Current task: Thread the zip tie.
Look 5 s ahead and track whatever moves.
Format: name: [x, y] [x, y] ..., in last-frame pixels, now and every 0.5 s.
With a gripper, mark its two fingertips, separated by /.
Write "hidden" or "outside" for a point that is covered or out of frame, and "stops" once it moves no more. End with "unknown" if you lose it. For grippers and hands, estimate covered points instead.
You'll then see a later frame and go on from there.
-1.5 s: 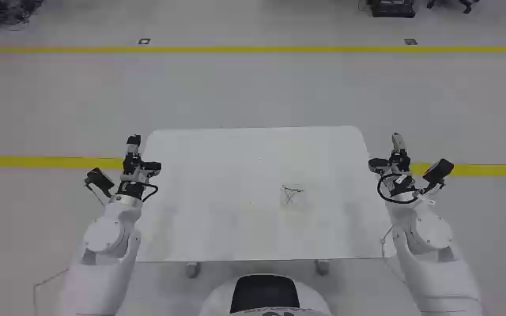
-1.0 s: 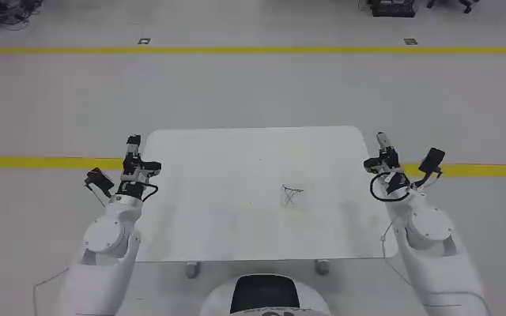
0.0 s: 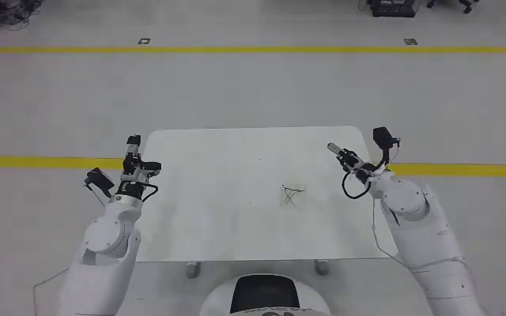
robot's right gripper: [327, 144]/[347, 162] [319, 146]/[343, 161] [293, 178]/[326, 172] [291, 183]/[323, 175] [290, 190]/[327, 181] [285, 199]/[320, 186] [284, 198]/[320, 187] [279, 191]/[316, 186] [277, 191]/[314, 184] [276, 192]/[313, 185] [275, 191]/[308, 187]

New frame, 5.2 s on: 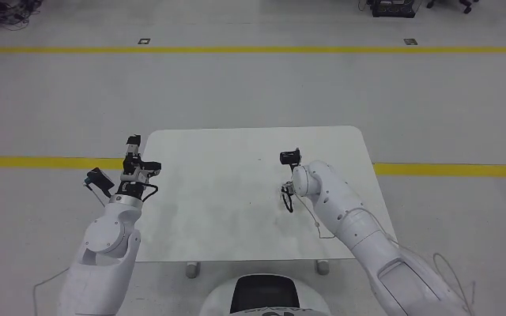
robot's right gripper: [280, 191]/[302, 189] [284, 191]/[297, 190] [285, 194]/[295, 193] [287, 195]/[295, 194] [288, 194]/[293, 194] [289, 195]/[293, 195] [288, 195]/[295, 194] [290, 194]/[291, 194] [289, 191]/[290, 191] [287, 193]/[295, 193] [288, 195]/[295, 194]

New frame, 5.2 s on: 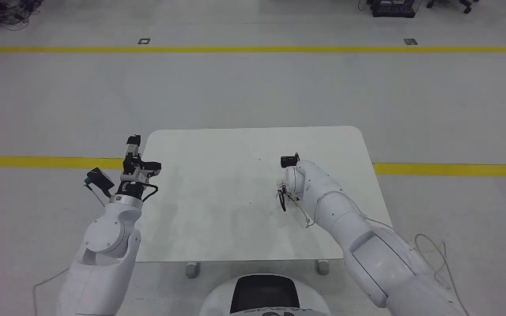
black zip tie: [291, 197] [291, 196] [290, 195] [289, 194] [286, 190] [284, 186] [283, 186] [280, 190] [278, 194] [275, 197] [280, 194]
robot's right gripper: [288, 194]/[295, 193] [291, 195]/[292, 195] [292, 194]/[292, 194] [290, 191]/[290, 191] [286, 184]/[287, 184] [287, 187]/[287, 187] [283, 187]/[283, 187] [273, 199]/[274, 199] [272, 203]/[272, 203] [274, 198]/[274, 198] [278, 196]/[278, 196]

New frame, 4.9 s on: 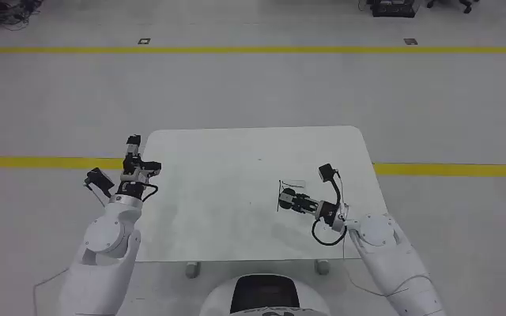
black zip tie: [279, 196] [282, 189] [281, 187] [280, 186] [278, 185] [274, 185] [272, 186] stops
robot's left gripper: [154, 164]/[135, 137] [180, 173]/[174, 149] [199, 180]/[203, 161] [235, 188]/[252, 176] [255, 205]/[272, 195] [261, 209]/[277, 198] [262, 207]/[274, 194] [259, 203]/[271, 188] [263, 197]/[270, 187] [266, 194]/[269, 191] [267, 193]/[267, 193]
robot's right gripper: [278, 196]/[278, 196] [282, 188]/[282, 188] [281, 187]/[281, 187] [283, 182]/[283, 182] [278, 183]/[278, 183] [273, 183]/[273, 183] stops

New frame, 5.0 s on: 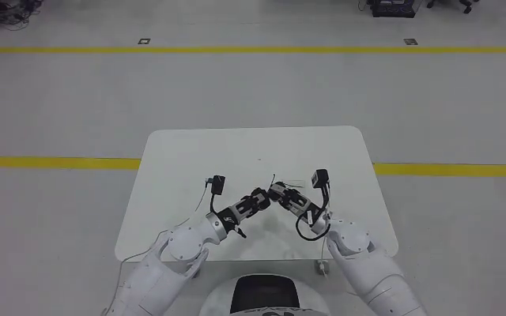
black zip tie: [269, 188] [263, 194] [263, 205] [266, 213] [268, 216] [269, 220] [270, 219] [271, 218] [272, 219] stops
robot's left gripper: [267, 193]/[267, 193] [259, 197]/[259, 197] [259, 205]/[259, 205] [260, 220]/[260, 220] [263, 224]/[263, 224] [263, 225]/[263, 225] [261, 222]/[261, 222] [261, 223]/[261, 223] [260, 223]/[261, 223] [260, 228]/[261, 214] [254, 235]/[255, 206]
robot's right gripper: [270, 185]/[270, 185] [290, 175]/[283, 191] [301, 173]/[287, 199] [296, 191]/[286, 222] [291, 192]/[277, 224] [293, 195]/[278, 225] [284, 206]/[277, 221] [284, 211]/[281, 216] [284, 213]/[283, 214] stops

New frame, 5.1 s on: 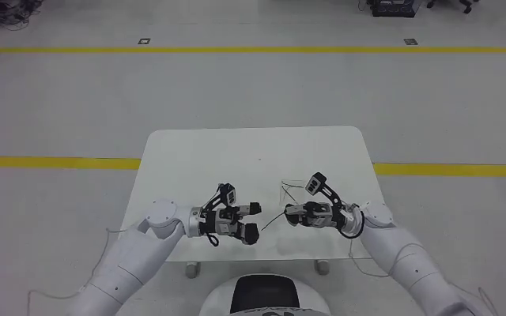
black zip tie: [274, 219] [275, 213] [275, 208] [275, 206] [275, 207] [274, 208] [274, 209] [273, 209] [273, 209] [272, 208] [269, 206]
robot's left gripper: [258, 236]/[258, 207] [274, 234]/[276, 205] [275, 225]/[277, 197] [277, 226]/[281, 199] [277, 225]/[280, 198] [280, 215]/[281, 199] [277, 208]/[278, 200] [278, 208]/[278, 203] stops
robot's right gripper: [284, 211]/[284, 212] [286, 207]/[285, 208] [287, 202]/[286, 202] [283, 198]/[283, 198] [281, 198]/[281, 199] [282, 199]/[282, 200] [284, 205]/[284, 206] [281, 207]/[281, 208] [280, 207]/[280, 208] [278, 208]/[278, 209] [283, 202]/[279, 212]

